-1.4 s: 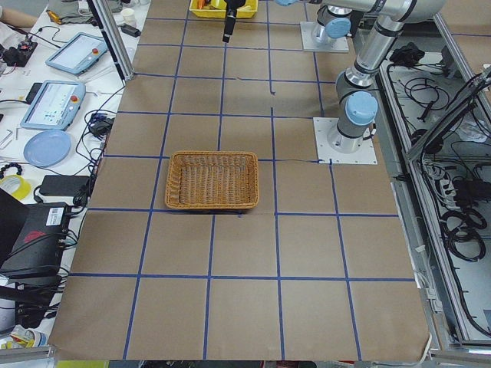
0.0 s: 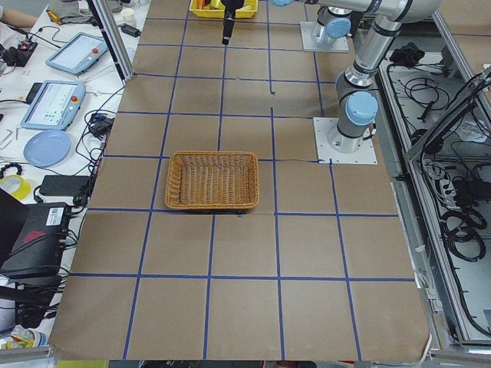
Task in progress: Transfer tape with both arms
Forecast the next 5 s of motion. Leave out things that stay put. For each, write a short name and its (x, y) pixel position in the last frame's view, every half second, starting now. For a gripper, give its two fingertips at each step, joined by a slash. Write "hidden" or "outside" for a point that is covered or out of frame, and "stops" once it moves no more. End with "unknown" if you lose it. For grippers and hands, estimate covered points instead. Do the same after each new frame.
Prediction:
robot's right gripper: outside outside outside outside outside outside outside outside (216, 1)/outside (219, 5)/outside (222, 7)/(220, 2)

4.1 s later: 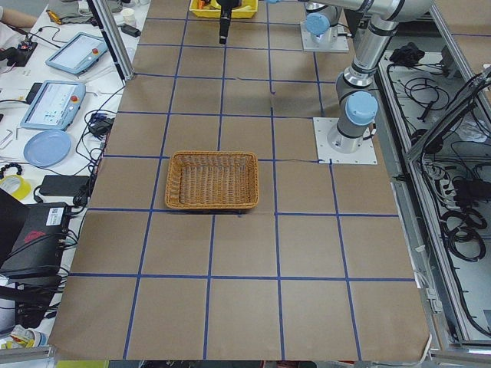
yellow tape roll: hidden hidden hidden hidden hidden hidden hidden hidden (214, 48) (213, 60) (212, 71)
robot's right gripper: (217, 2)/outside (221, 6)/(218, 1) (222, 7)/(220, 2) (222, 8)/(221, 6) (221, 1)/outside outside (213, 6)/(212, 4) (210, 32)/(210, 29) (214, 57)/(215, 54) (219, 74)/(220, 72) (211, 80)/(212, 78)

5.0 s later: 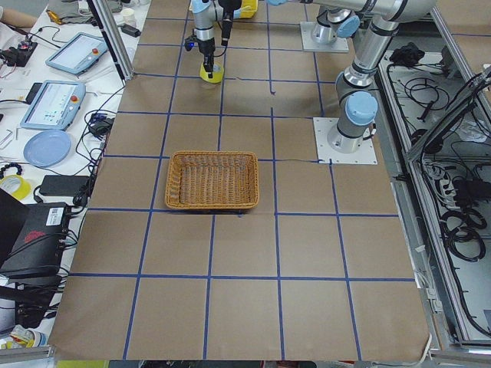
yellow tape roll: (212, 71) (208, 73) (204, 75) (204, 75) (204, 75) (204, 75) (204, 75) (203, 74) (201, 78) (198, 99) (195, 120)
robot's left gripper: (224, 46)/(226, 31) (224, 45)/(226, 30) (224, 44)/(225, 29) (220, 53)/(222, 37) (201, 67)/(204, 52) (200, 77)/(202, 63) (202, 84)/(203, 72) (204, 86)/(204, 79) (200, 83)/(200, 79) (186, 97)/(187, 94) (189, 128)/(190, 124)
robot's right gripper: (211, 80)/(212, 78) (204, 76)/(206, 72) (199, 60)/(202, 51) (210, 16)/(213, 6) outside stops

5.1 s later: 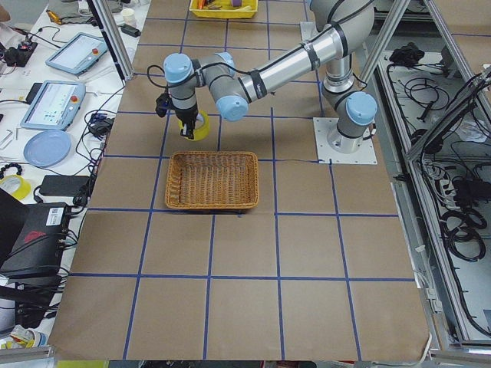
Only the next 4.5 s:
yellow tape roll: (195, 125) (202, 154) (206, 175) stops
robot's left gripper: (192, 139)/(193, 134) (199, 179)/(201, 174) (202, 188)/(203, 183) (201, 189)/(204, 182) (194, 165)/(203, 147) (199, 108)/(206, 91) (219, 63)/(222, 49) (229, 50)/(233, 35) (222, 52)/(226, 37) (223, 53)/(227, 39)

